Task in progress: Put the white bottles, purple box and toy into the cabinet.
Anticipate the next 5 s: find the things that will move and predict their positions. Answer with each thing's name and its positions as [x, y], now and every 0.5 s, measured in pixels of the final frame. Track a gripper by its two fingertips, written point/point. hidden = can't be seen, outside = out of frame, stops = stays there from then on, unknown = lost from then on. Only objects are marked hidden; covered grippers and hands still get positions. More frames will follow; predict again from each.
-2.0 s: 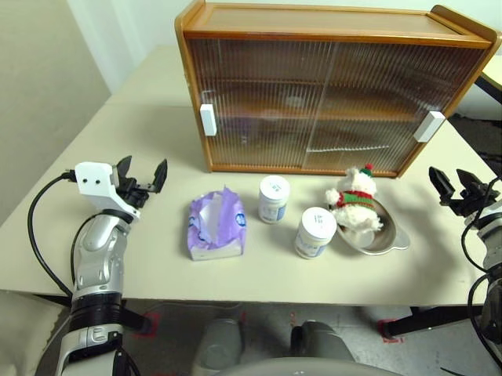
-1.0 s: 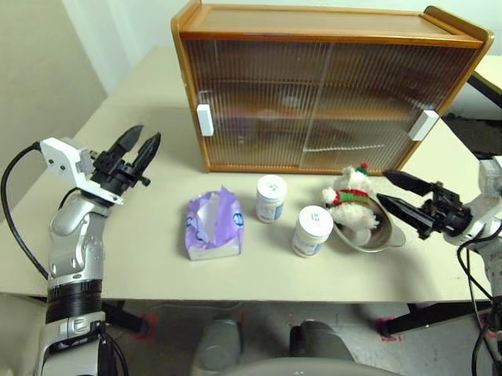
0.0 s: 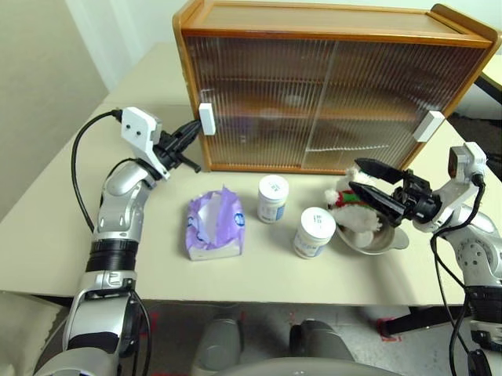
ribbed glass sliding door with white handle: [260, 103] [287, 103] [321, 104] [355, 104] [347, 103] [338, 102] [336, 102] [342, 103] [344, 102] [350, 103] [354, 103]
ribbed glass sliding door with white handle: [378, 107] [374, 106] [369, 105] [364, 104] [356, 103] [347, 102] [344, 102] [351, 103] [353, 103] [359, 103] [363, 103]
purple tissue pack: [216, 225] [214, 225] [212, 225] [209, 225] [205, 226] [200, 228] [198, 230] [202, 227] [209, 166] [225, 105] [227, 71]
white bottle with blue label: [273, 199] [271, 199] [268, 198] [265, 198] [260, 197] [254, 197] [253, 197] [256, 197] [258, 197] [260, 198] [264, 197]
white bottle with blue label: [315, 233] [312, 232] [309, 231] [307, 230] [302, 228] [296, 226] [294, 226] [298, 227] [299, 228] [303, 230] [305, 230]
left gripper: [199, 120]/[202, 122] [227, 122]/[229, 124] [260, 123]/[262, 126] [293, 125]/[295, 127] [242, 142]/[245, 145] [180, 164]/[184, 167] [187, 230]/[183, 233] [189, 224]/[187, 226] [191, 169]/[189, 172] [209, 110]/[208, 114] [211, 74]/[213, 78]
right gripper: [349, 183]/[355, 161] [348, 182]/[354, 158] [348, 183]/[354, 158] [347, 184]/[354, 158] [344, 186]/[351, 159] [340, 187]/[347, 160] [336, 188]/[343, 161] [335, 189]/[340, 163] [337, 185]/[343, 159] [340, 182]/[347, 155] [341, 186]/[347, 160]

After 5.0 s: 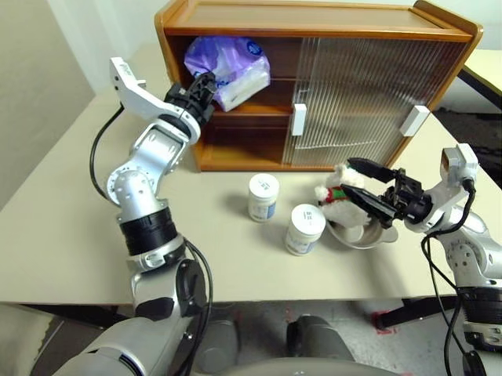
ribbed glass sliding door with white handle: [354, 103] [355, 103] [358, 103] [355, 102] [353, 102] [353, 102] [343, 100] [348, 101] [351, 101] stops
ribbed glass sliding door with white handle: [363, 103] [364, 103] [367, 104] [365, 103] [362, 102] [362, 102] [351, 100] [357, 101] [361, 101] stops
purple tissue pack: [227, 71] [233, 85] [235, 85] [233, 85] [237, 78] [243, 74] [233, 75] [238, 74] [242, 74] stops
left gripper: [211, 74]/[213, 78] [222, 60]/[222, 78] [230, 102]/[228, 107] [221, 100]/[224, 103] [240, 90]/[243, 92] [252, 81]/[255, 84] [228, 129]/[245, 140] [223, 168]/[241, 189] [235, 193]/[252, 217] [248, 195]/[265, 218] [258, 193]/[273, 212]
right gripper: [341, 186]/[347, 160] [338, 186]/[345, 161] [337, 186]/[344, 160] [333, 187]/[340, 162] [333, 187]/[342, 162] [334, 186]/[344, 161] [336, 188]/[344, 161] [339, 191]/[344, 162] [340, 197]/[344, 163] [337, 175]/[351, 146] [335, 175]/[351, 145]

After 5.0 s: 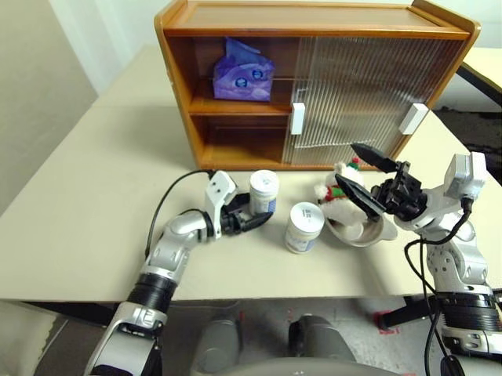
ribbed glass sliding door with white handle: [353, 101] [355, 101] [355, 101] [350, 100] [344, 99] [346, 100] [348, 100] [352, 100] [357, 100] [350, 99] [341, 99]
ribbed glass sliding door with white handle: [362, 101] [364, 102] [364, 102] [359, 101] [354, 99] [356, 100] [358, 101] [361, 101] [366, 101] [358, 99] [350, 99]
purple tissue pack: [244, 74] [245, 74] [245, 74] [239, 74] [234, 74] [236, 74] [239, 74] [244, 74] [250, 73] [242, 73] [231, 74]
white bottle with blue label: [264, 194] [254, 178] [238, 153] [240, 147] [242, 140] [242, 139] [243, 138] [246, 136] [252, 135] [258, 132] [250, 132]
left gripper: [258, 193]/[273, 212] [248, 179]/[265, 194] [231, 157]/[251, 167] [233, 152]/[253, 159] [235, 147]/[256, 151] [228, 146]/[244, 149] [221, 146]/[230, 147] [220, 143]/[224, 144] [232, 143]/[236, 144] [260, 138]/[264, 139] [260, 143]/[264, 145]
right gripper: [335, 175]/[351, 145] [331, 179]/[345, 148] [330, 182]/[344, 151] [331, 184]/[344, 153] [332, 186]/[345, 155] [327, 188]/[339, 157] [323, 190]/[335, 158] [321, 191]/[333, 159] [319, 193]/[332, 161] stops

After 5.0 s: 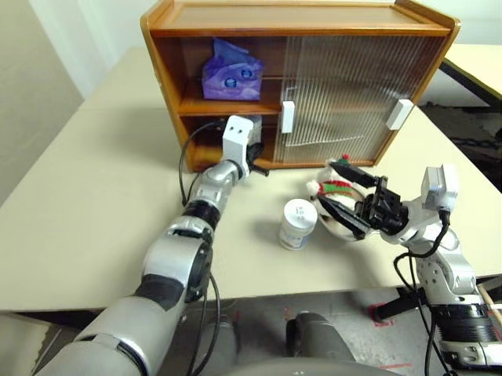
white bottle with blue label: [297, 224] [297, 224] [297, 224] [297, 224] [296, 224] [294, 224] [296, 222] [296, 222] [293, 220] [244, 151] [231, 143]
left gripper: [260, 143]/[264, 145] [241, 139]/[245, 140] [231, 137]/[235, 139] [235, 132]/[239, 134] [251, 137]/[255, 138] [256, 158]/[260, 169] [264, 202]/[267, 235] [292, 215]/[293, 254] [296, 219]/[298, 244] [241, 154]/[260, 166] [224, 146]/[246, 154]
right gripper: [317, 196]/[329, 163] [315, 197]/[326, 164] [314, 197]/[326, 164] [316, 199]/[329, 167] [317, 199]/[329, 167] [319, 198]/[331, 165] [324, 194]/[335, 161] [329, 197]/[340, 164] [329, 198]/[340, 164] [325, 201]/[333, 168] [313, 193]/[323, 161]

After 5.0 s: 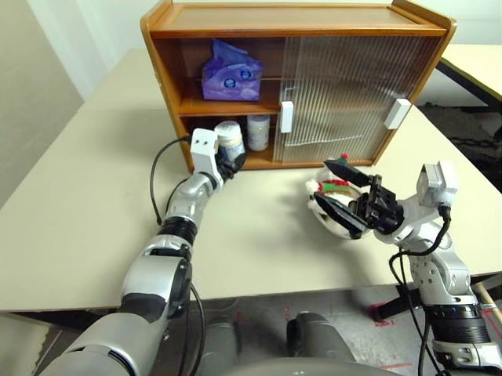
ribbed glass sliding door with white handle: [340, 99] [340, 98] [337, 97] [334, 97] [334, 97] [341, 99] [330, 97] [328, 97] [319, 98] [298, 100] [268, 101]
ribbed glass sliding door with white handle: [348, 99] [348, 98] [346, 97] [343, 97] [343, 97] [349, 99] [339, 97] [336, 97] [331, 96] [324, 96] [329, 98]
purple tissue pack: [231, 74] [231, 74] [228, 74] [226, 74] [226, 74] [233, 75] [222, 76] [220, 76] [217, 77] [211, 78] [217, 77]
white bottle with blue label: [258, 132] [257, 131] [255, 131] [254, 131] [254, 131] [260, 132] [250, 132] hidden hidden hidden [248, 134]
white bottle with blue label: [231, 143] [228, 139] [229, 138] [229, 136] [229, 136] hidden [227, 137] [226, 137] [223, 139] [218, 140] [223, 138]
left gripper: [224, 146]/[246, 154] [219, 143]/[241, 149] [217, 143]/[242, 149] [215, 143]/[243, 149] [227, 144]/[253, 150] [290, 134]/[293, 137] [309, 114]/[312, 116] [290, 115]/[293, 118] [281, 114]/[284, 117] [261, 115]/[264, 118] [232, 117]/[236, 120]
right gripper: [313, 193]/[323, 161] [311, 192]/[322, 161] [313, 188]/[325, 158] [316, 184]/[328, 155] [318, 176]/[333, 150] [333, 179]/[347, 154] [332, 183]/[347, 156] [329, 183]/[344, 156] [325, 184]/[339, 156] [324, 185]/[338, 158] [323, 187]/[332, 158]

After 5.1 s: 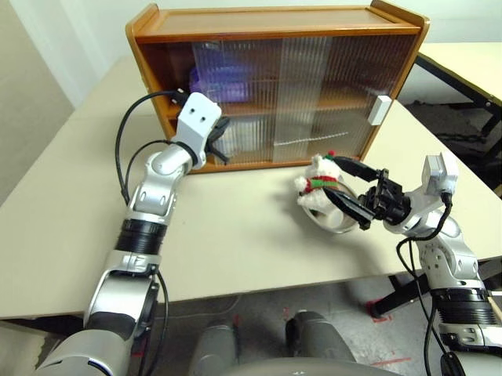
ribbed glass sliding door with white handle: [261, 101] [234, 102] [224, 101] [234, 100] [241, 100] stops
ribbed glass sliding door with white handle: [331, 98] [331, 98] [340, 99] [350, 99] [358, 100] [362, 100] [362, 100] [360, 100] [342, 100] [312, 100] [284, 99]
purple tissue pack: [218, 77] [218, 77] [224, 76] [232, 74] [240, 74] stops
white bottle with blue label: [248, 134] [248, 134] [253, 133] [260, 132] [266, 132] stops
white bottle with blue label: [224, 138] [224, 138] [229, 137] [236, 136] [241, 136] stops
left gripper: [226, 117]/[230, 120] [204, 118]/[208, 121] [191, 121]/[195, 124] [198, 117]/[208, 124] [216, 148]/[233, 170] [227, 178]/[245, 210] [237, 188]/[252, 224] [240, 192]/[254, 229] [238, 190]/[254, 225] [237, 184]/[254, 216] [237, 178]/[256, 208]
right gripper: [322, 187]/[331, 157] [321, 186]/[328, 157] [321, 183]/[329, 157] [324, 184]/[333, 157] [377, 154]/[384, 138] [435, 119]/[438, 117] [423, 121]/[427, 119] [418, 122]/[421, 119] [398, 121]/[401, 119] [369, 124]/[372, 122] [343, 127]/[346, 125]

